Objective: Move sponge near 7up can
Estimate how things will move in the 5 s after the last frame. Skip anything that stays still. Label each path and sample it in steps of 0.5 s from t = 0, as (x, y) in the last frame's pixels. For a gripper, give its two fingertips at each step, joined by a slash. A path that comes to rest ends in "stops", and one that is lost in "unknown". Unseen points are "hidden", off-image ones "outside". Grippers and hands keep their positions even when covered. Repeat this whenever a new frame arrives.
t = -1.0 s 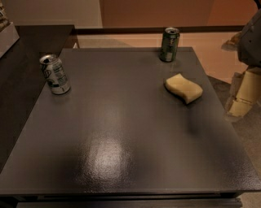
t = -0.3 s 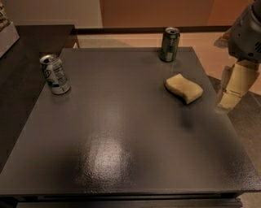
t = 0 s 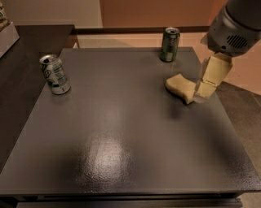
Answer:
yellow sponge: (184, 89) (184, 89) (184, 89) (184, 89) (184, 89) (183, 89) (181, 92) (168, 86) (146, 77) (125, 74) (112, 74)
robot gripper: (199, 100)/(202, 42) (167, 96)/(188, 48) (149, 97)/(179, 56) (151, 97)/(186, 61) (152, 98)/(190, 66) (160, 98)/(187, 75) (169, 95)/(180, 84) (157, 89)/(168, 78) (136, 80)/(146, 69) (116, 79)/(124, 67) (104, 78)/(111, 67)

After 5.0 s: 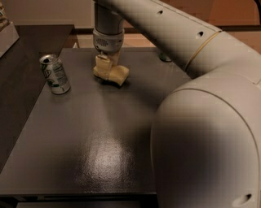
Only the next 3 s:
yellow sponge: (112, 74) (107, 73) (104, 73) (98, 75) (92, 77) (89, 77) (86, 78)
robot gripper: (104, 78)/(111, 67) (99, 78)/(106, 66) (97, 78)/(102, 66) (90, 81)/(96, 68) (84, 84)/(89, 71) (81, 85)/(86, 71) (79, 86)/(83, 72)

